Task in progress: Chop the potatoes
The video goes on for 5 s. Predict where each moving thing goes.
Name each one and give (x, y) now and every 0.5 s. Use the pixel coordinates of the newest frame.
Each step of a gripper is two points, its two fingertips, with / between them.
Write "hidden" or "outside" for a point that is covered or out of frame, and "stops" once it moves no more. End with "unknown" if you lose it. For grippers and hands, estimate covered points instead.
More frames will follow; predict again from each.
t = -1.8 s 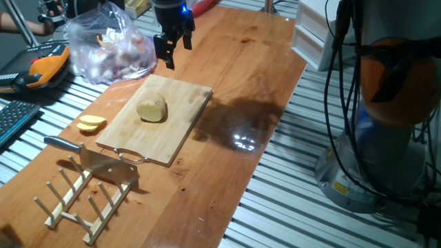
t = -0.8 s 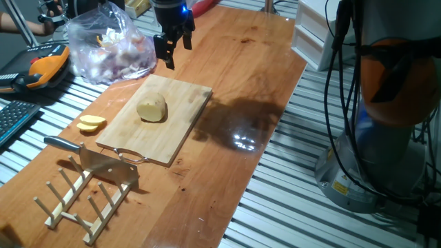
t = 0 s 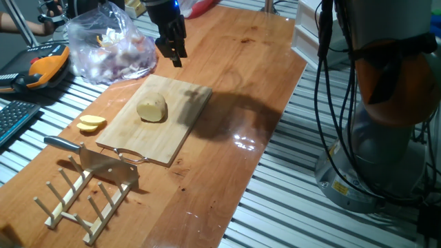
gripper: (177, 66)/(182, 57) (179, 63)/(181, 61) (180, 62)/(180, 62) (180, 62)/(180, 62) (180, 62)/(180, 62) (179, 62)/(179, 62) (171, 61)/(171, 61) (145, 61)/(145, 61) (143, 83)/(143, 83) (130, 96)/(130, 96) (116, 110)/(116, 110)

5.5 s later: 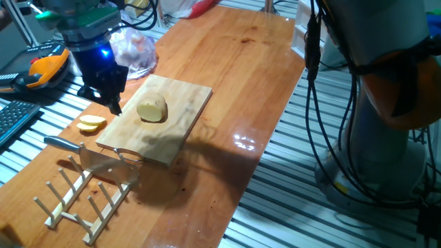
gripper: (115, 110)/(115, 110) (116, 110)/(116, 110) (116, 110)/(116, 110) (100, 125)/(102, 124) (83, 138)/(89, 131) (85, 148)/(93, 140) (95, 157)/(101, 150) (97, 163)/(104, 156) (100, 161)/(102, 159) (100, 161)/(101, 161) (98, 161)/(98, 160)

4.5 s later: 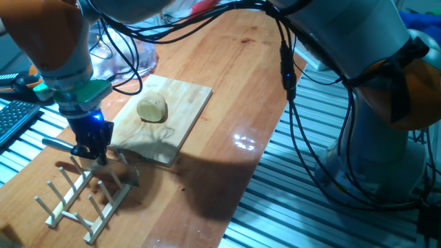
steel cleaver: (98, 164) (92, 161) (85, 159) (82, 128) (95, 110) (101, 106) (105, 105) (110, 104) (107, 93) (114, 76) (130, 72)
gripper: (100, 161)/(101, 161) (97, 160)/(98, 160) (85, 154)/(85, 154) (82, 126)/(83, 126) (95, 104)/(95, 103) (112, 99)/(113, 98) (112, 99)/(113, 98) (112, 99)/(113, 98) (111, 88)/(111, 87) (118, 71)/(118, 71) (134, 69)/(134, 68)

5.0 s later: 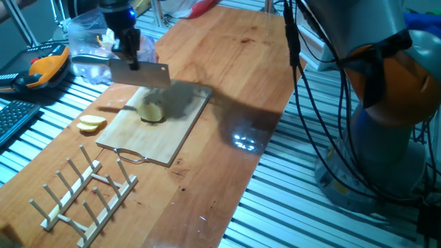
steel cleaver: (130, 72) (130, 77) (131, 82) (136, 85) (139, 85) (139, 86) (139, 87) (138, 89) (138, 91) (137, 94) (136, 97)
gripper: (135, 69)/(135, 68) (133, 78)/(134, 77) (136, 82)/(136, 81) (140, 83)/(140, 83) (143, 83)/(143, 82) (143, 85)/(144, 84) (144, 86)/(144, 86) (143, 88)/(143, 88) (141, 91)/(141, 90) (141, 94)/(141, 93) (142, 97)/(142, 97)

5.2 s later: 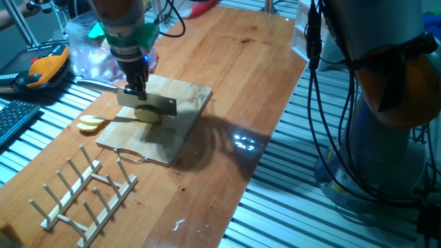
steel cleaver: (136, 99) (136, 103) (137, 108) (138, 110) (139, 112) (132, 107) (121, 106) (114, 108) (113, 108) (112, 108) (103, 111)
potato slice: (147, 114) (146, 115) (145, 117) (145, 118) (145, 118) (144, 129) (143, 134) stops
gripper: (141, 98)/(142, 98) (142, 102)/(142, 101) (142, 107)/(142, 106) (142, 110)/(142, 109) (142, 111)/(143, 110) (133, 103)/(133, 103) (121, 102)/(121, 102) (113, 104)/(114, 104) (113, 104)/(114, 104) (113, 105)/(114, 104) (101, 107)/(102, 107)

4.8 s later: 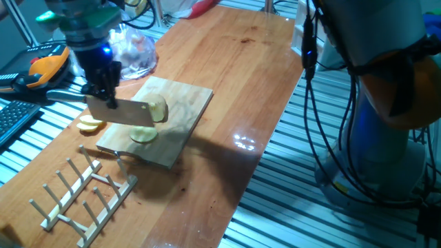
steel cleaver: (110, 108) (92, 115) (80, 133) (71, 146) (70, 144) (75, 142) (78, 146) (84, 156) (85, 161) (85, 163) (85, 165)
gripper: (110, 106)/(110, 105) (90, 114)/(91, 114) (75, 137)/(76, 137) (76, 143)/(76, 143) (75, 143)/(75, 143) (79, 140)/(79, 139) (81, 146)/(81, 146) (86, 155)/(86, 155) (88, 161)/(88, 160) (87, 165)/(89, 163) (78, 161)/(81, 159)

